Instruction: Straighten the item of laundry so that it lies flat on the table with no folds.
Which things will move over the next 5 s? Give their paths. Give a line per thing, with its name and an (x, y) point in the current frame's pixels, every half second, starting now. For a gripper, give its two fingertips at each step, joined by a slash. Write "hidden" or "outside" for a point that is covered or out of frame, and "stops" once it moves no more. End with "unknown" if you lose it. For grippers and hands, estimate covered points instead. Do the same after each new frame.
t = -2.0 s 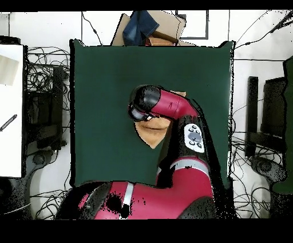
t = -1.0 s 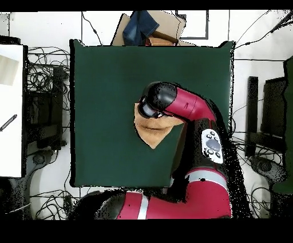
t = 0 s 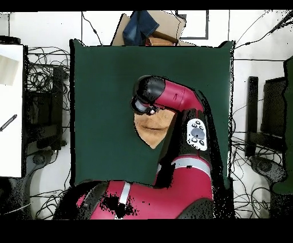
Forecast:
robot gripper: (146, 110)/(155, 109) (146, 108)/(155, 106) (149, 114)/(157, 112) (160, 110)/(168, 108) (170, 105)/(178, 102) (173, 103)/(179, 100) (172, 97)/(179, 94) (173, 96)/(180, 94) (174, 98)/(177, 97) (172, 98)/(175, 98) (173, 92)/(175, 92)

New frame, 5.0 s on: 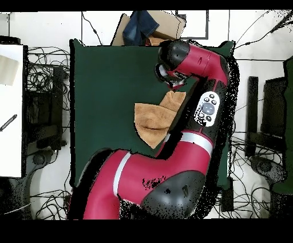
robot gripper: (173, 92)/(175, 92) (173, 89)/(175, 88) (167, 88)/(170, 87) (161, 89)/(165, 88) (160, 92)/(166, 90) (159, 93)/(167, 92) (157, 93)/(165, 92) (153, 94)/(162, 92) (151, 94)/(159, 93) (150, 94)/(158, 93) (146, 94)/(155, 93)

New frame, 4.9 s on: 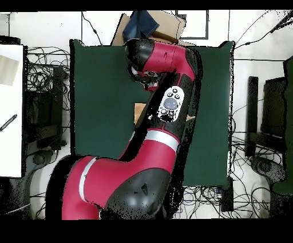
robot gripper: (147, 94)/(156, 93) (142, 94)/(150, 93) (140, 94)/(148, 94) (141, 94)/(149, 94) (141, 95)/(150, 95) (141, 97)/(150, 97) (142, 100)/(150, 100) (143, 103)/(151, 103) (143, 106)/(151, 106) stops

